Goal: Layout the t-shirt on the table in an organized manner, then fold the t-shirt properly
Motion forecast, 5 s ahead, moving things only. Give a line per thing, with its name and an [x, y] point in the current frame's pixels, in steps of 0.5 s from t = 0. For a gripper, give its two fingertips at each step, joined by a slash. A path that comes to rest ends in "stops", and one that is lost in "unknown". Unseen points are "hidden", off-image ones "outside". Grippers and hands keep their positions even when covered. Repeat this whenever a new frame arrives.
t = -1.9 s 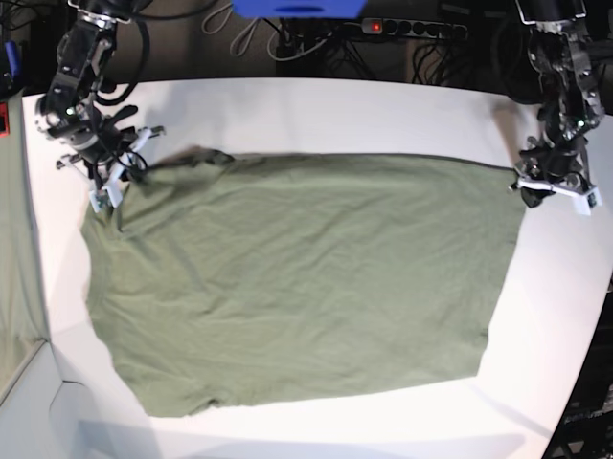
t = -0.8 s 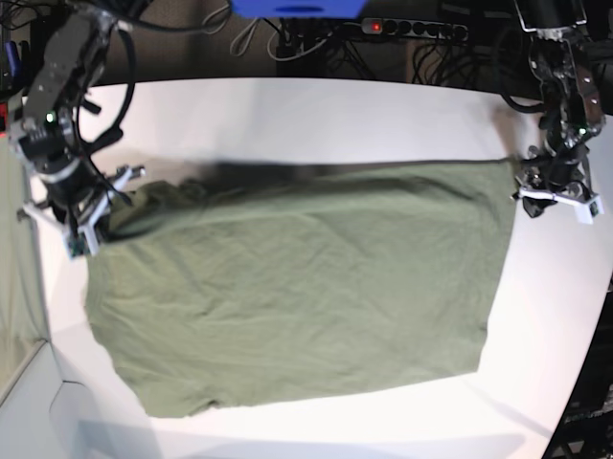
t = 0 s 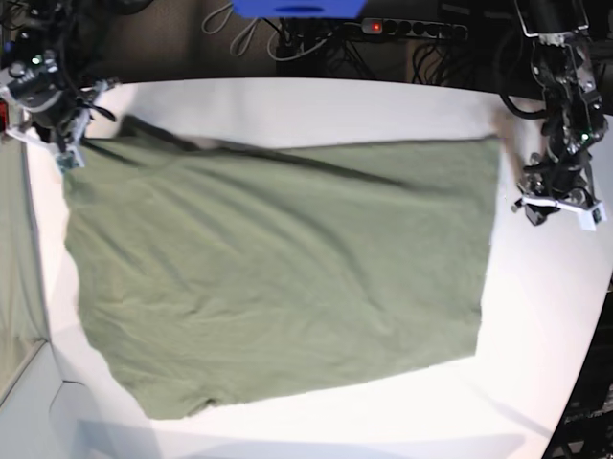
green t-shirt: [273, 266] [263, 245] [263, 245] [278, 249] [292, 253] [294, 248] [293, 242] [292, 236] [292, 236] [292, 235] [288, 222]
robot's left gripper: [545, 218]/[532, 226] [540, 228]/[527, 237] [430, 206]/[422, 211] [472, 248]/[463, 252] [497, 265]/[488, 269] [490, 237]/[482, 242] [486, 221]/[477, 225] [541, 309]/[523, 331] [499, 337]/[468, 349] [481, 297]/[450, 305] [475, 237]/[443, 244]
robot's right gripper: [81, 141]/[78, 142] [110, 121]/[108, 122] [108, 125]/[105, 126] [112, 120]/[102, 125] [87, 162]/[65, 170] [128, 222]/[121, 223] [119, 180]/[112, 182] [127, 194]/[120, 197] [126, 196]/[119, 198] [122, 197]/[115, 199] [105, 214]/[98, 216]

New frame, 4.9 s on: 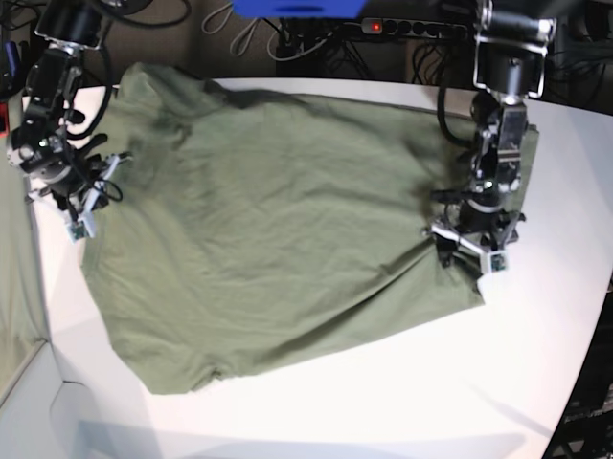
green t-shirt: [289, 224] [285, 216] [284, 212] [282, 212] [277, 211] [268, 210] [260, 209] stops
robot's left gripper: [473, 250]/[440, 255] [465, 201]/[431, 209] [515, 248]/[490, 268] [499, 271]/[473, 289] [477, 282]/[476, 283] [428, 331]/[426, 331] [307, 212]/[305, 210] [330, 224]/[289, 203] [372, 218]/[332, 203] [370, 208]/[338, 197] [358, 205]/[350, 202]
robot's right gripper: [107, 206]/[99, 209] [106, 216]/[99, 219] [112, 220]/[105, 223] [111, 218]/[104, 220] [111, 218]/[104, 220] [112, 218]/[104, 221] [112, 208]/[105, 211] stops

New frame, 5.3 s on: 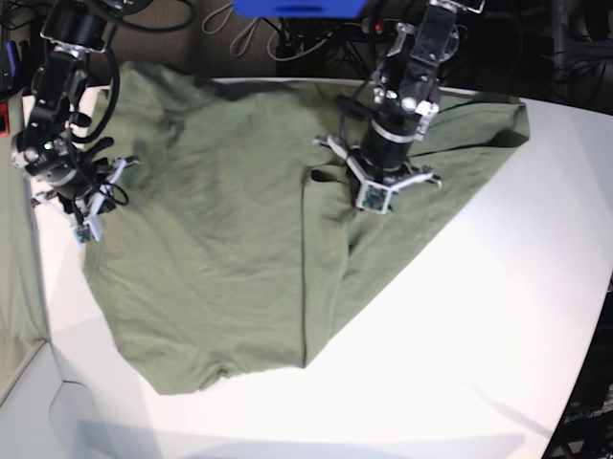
green t-shirt: [259, 208] [282, 218] [302, 229] [303, 229] [304, 229] [304, 229] [304, 229] [304, 229] [304, 229] [304, 229] [309, 231]
robot's left gripper: [358, 212]/[356, 211] [444, 327]/[442, 327] [507, 364]/[505, 364] [508, 355]/[496, 357] [531, 341]/[500, 345] [505, 255]/[474, 262] [492, 239]/[470, 245] [490, 238]/[469, 244] [481, 235]/[460, 240] [479, 235]/[472, 237] [497, 243]/[496, 243]
robot's right gripper: [113, 209]/[105, 212] [112, 209]/[105, 212] [115, 197]/[108, 200] [116, 188]/[109, 190] stops

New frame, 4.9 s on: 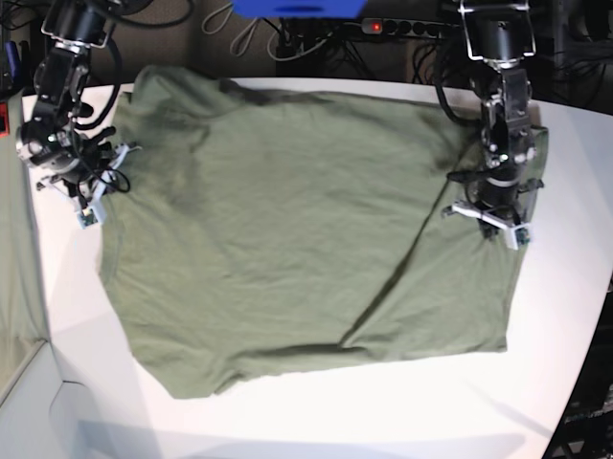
green t-shirt: [307, 230] [314, 231] [320, 225] [323, 221] [320, 219] [318, 217] [326, 210] stops
robot's left gripper: [486, 238]/[485, 238] [525, 268]/[524, 268] [558, 278]/[558, 278] [554, 270]/[552, 271] [580, 238]/[552, 253] [506, 180]/[476, 193] [532, 138]/[502, 149] [538, 180]/[506, 191] [531, 278]/[504, 296] [535, 305]/[508, 320] [501, 307]/[501, 307]
robot's right gripper: [116, 190]/[109, 192] [121, 192]/[114, 194] [126, 192]/[119, 194] [126, 188]/[119, 190] [123, 189]/[116, 191] [117, 218]/[101, 222] [139, 204]/[121, 208] [130, 203]/[112, 208] [161, 263]/[143, 268] [167, 228]/[149, 233] [160, 221]/[142, 226]

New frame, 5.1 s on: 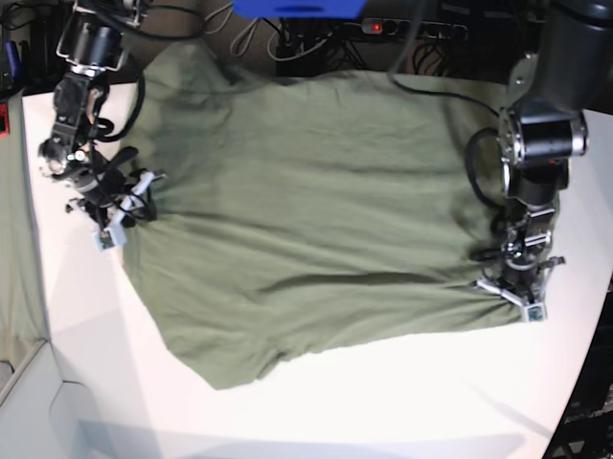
robot's left gripper: [513, 303]/[511, 304] [509, 347]/[502, 347] [514, 366]/[492, 370] [529, 246]/[508, 255] [519, 155]/[500, 163] [532, 192]/[514, 201] [536, 231]/[516, 241] [567, 200]/[547, 210] [550, 169]/[531, 179] [549, 170]/[531, 180] [555, 172]/[536, 182]
robot's right gripper: [152, 220]/[134, 225] [137, 207]/[119, 212] [139, 251]/[119, 258] [173, 288]/[156, 292] [191, 296]/[175, 298] [159, 312]/[143, 310] [120, 333]/[102, 330] [147, 302]/[127, 303] [176, 282]/[157, 283] [164, 315]/[147, 315] [154, 302]/[135, 305]

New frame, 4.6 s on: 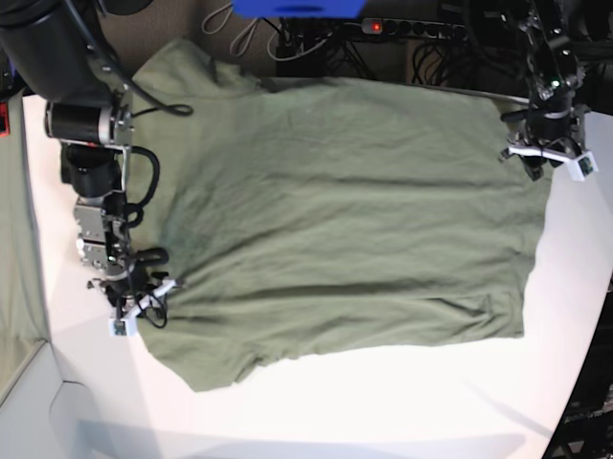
green t-shirt: [318, 211] [318, 211] [315, 222] [310, 236] [310, 236] [310, 236] [310, 236] [311, 236] [317, 233] [326, 226] [326, 226]
robot's left gripper: [550, 172]/[532, 182] [556, 171]/[537, 181] [546, 165]/[528, 175] [544, 185]/[527, 196] [559, 195]/[541, 207] [569, 157]/[553, 170] [567, 124]/[537, 146] [552, 122]/[520, 139] [558, 114]/[532, 131] [557, 128]/[542, 137] [537, 145]/[535, 145]
robot's right gripper: [163, 321]/[146, 320] [162, 275]/[142, 278] [182, 234]/[163, 237] [172, 256]/[153, 259] [169, 246]/[148, 251] [168, 198]/[140, 205] [165, 164]/[136, 171] [153, 158]/[125, 165] [151, 156]/[122, 162] [151, 154]/[122, 160] [148, 150]/[115, 157]

